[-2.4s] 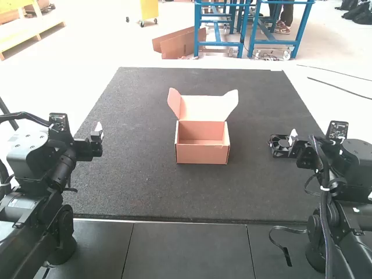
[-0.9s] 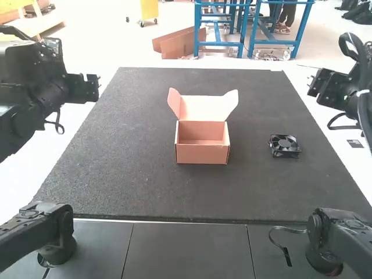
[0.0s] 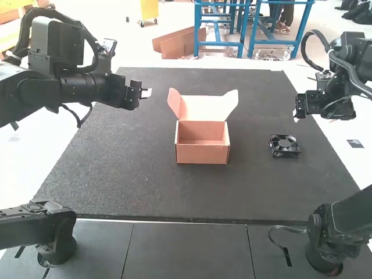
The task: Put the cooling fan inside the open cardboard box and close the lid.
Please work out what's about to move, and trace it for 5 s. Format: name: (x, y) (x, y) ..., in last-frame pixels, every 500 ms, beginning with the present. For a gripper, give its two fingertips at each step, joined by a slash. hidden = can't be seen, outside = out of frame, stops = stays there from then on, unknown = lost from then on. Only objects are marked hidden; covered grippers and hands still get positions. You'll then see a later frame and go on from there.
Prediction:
black cooling fan: (285, 146) (285, 146) (285, 146) (285, 146) (285, 146) (286, 147) (289, 148) (290, 139) (293, 111) (273, 92) (225, 98)
robot's left gripper: (120, 86)/(149, 91) (128, 90)/(156, 96) (128, 91)/(156, 97) (127, 90)/(155, 96) (127, 92)/(155, 98) (126, 87)/(154, 93) (125, 95)/(153, 101) (124, 98)/(152, 104) (125, 108)/(153, 115) (124, 112)/(152, 119) (124, 112)/(152, 119)
robot's right gripper: (298, 119)/(329, 119) (305, 133)/(335, 133) (299, 137)/(325, 138) (296, 138)/(322, 140) (296, 141)/(321, 143) (295, 144)/(320, 146) (301, 149)/(308, 149) (302, 148)/(302, 148) (315, 110)/(315, 110) (291, 95)/(291, 95) (244, 100)/(244, 100)

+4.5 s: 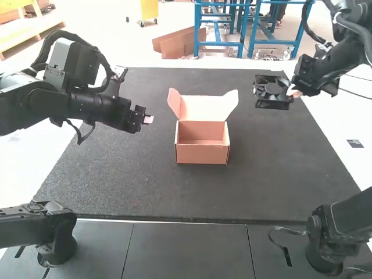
black cooling fan: (273, 92) (225, 98) (200, 114) (201, 120) (203, 127) (204, 135) (200, 144) stops
robot's left gripper: (124, 112)/(152, 119) (124, 112)/(152, 119) (125, 110)/(152, 117) (125, 110)/(152, 117) (124, 113)/(151, 120) (124, 113)/(152, 120) (125, 108)/(152, 115) (137, 95)/(164, 98) (123, 99)/(150, 97) (131, 94)/(157, 93) (136, 93)/(161, 92)
robot's right gripper: (291, 95)/(291, 95) (244, 100)/(244, 100) (217, 114)/(217, 114) (213, 121)/(213, 121) (219, 125)/(219, 125) (217, 132)/(217, 132) (202, 129)/(221, 134) (212, 85)/(235, 87) (237, 88)/(261, 86) (229, 93)/(252, 91) (227, 90)/(249, 90)

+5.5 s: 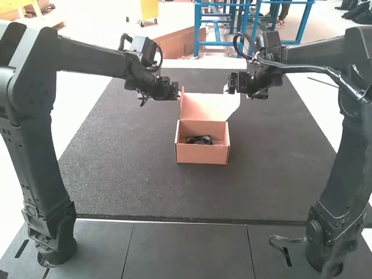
robot's left gripper: (156, 98)/(179, 96) (156, 100)/(179, 98) (156, 101)/(179, 99) (156, 102)/(179, 100) (154, 105)/(178, 104) (154, 107)/(178, 105) (156, 102)/(180, 100) (153, 104)/(178, 103) (152, 109)/(176, 108) (154, 112)/(179, 111) (158, 122)/(182, 121)
robot's right gripper: (226, 93)/(247, 95) (230, 94)/(241, 95) (233, 93)/(237, 94) (235, 93)/(235, 93) (231, 93)/(231, 93) (232, 98)/(232, 98) (231, 102)/(231, 102) (230, 109)/(230, 109) (229, 116)/(229, 116) (229, 120)/(229, 120) (231, 128)/(231, 128)

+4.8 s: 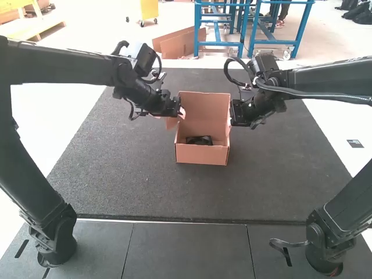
black cooling fan: (199, 145) (199, 145) (199, 145) (199, 145) (199, 145) (199, 145) (199, 145) (205, 143) stops
cardboard box with hinged lid: (202, 128) (202, 129) (202, 129) (203, 129) (203, 130) (203, 130) (203, 131) (208, 132) stops
robot's left gripper: (160, 117)/(184, 116) (149, 91)/(174, 88) (142, 103)/(167, 102) (152, 112)/(177, 113) (154, 112)/(178, 112) (156, 107)/(181, 107) (155, 115)/(179, 115) (151, 121)/(176, 122) (151, 114)/(176, 115) (156, 84)/(181, 83) (185, 80)/(210, 81)
robot's right gripper: (230, 124)/(230, 124) (231, 127)/(231, 127) (231, 127)/(231, 127) (231, 127)/(231, 127) (231, 126)/(231, 126) (230, 125)/(230, 125) (231, 127)/(231, 127) (234, 141)/(234, 141) (221, 128)/(244, 126) (234, 124)/(259, 121) (242, 125)/(267, 120)

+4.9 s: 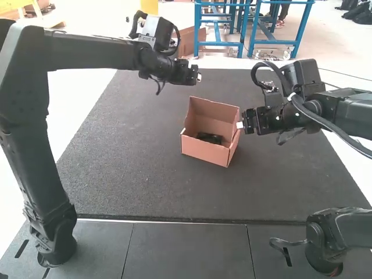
cardboard box with hinged lid: (210, 132) (210, 135) (210, 138) stops
robot's left gripper: (175, 78)/(200, 78) (197, 94)/(221, 96) (195, 106)/(218, 111) (194, 116)/(217, 121) (197, 131)/(220, 138) (193, 108)/(218, 114) (161, 81)/(187, 82) (125, 85)/(154, 85) (88, 95)/(119, 94) (77, 112)/(110, 115) (81, 126)/(113, 130)
robot's right gripper: (240, 126)/(265, 120) (245, 122)/(271, 117) (244, 116)/(269, 111) (243, 126)/(267, 121) (242, 128)/(266, 123) (242, 122)/(266, 118) (247, 101)/(273, 98) (263, 99)/(293, 95) (274, 105)/(305, 105) (290, 98)/(324, 99) (288, 121)/(321, 120)

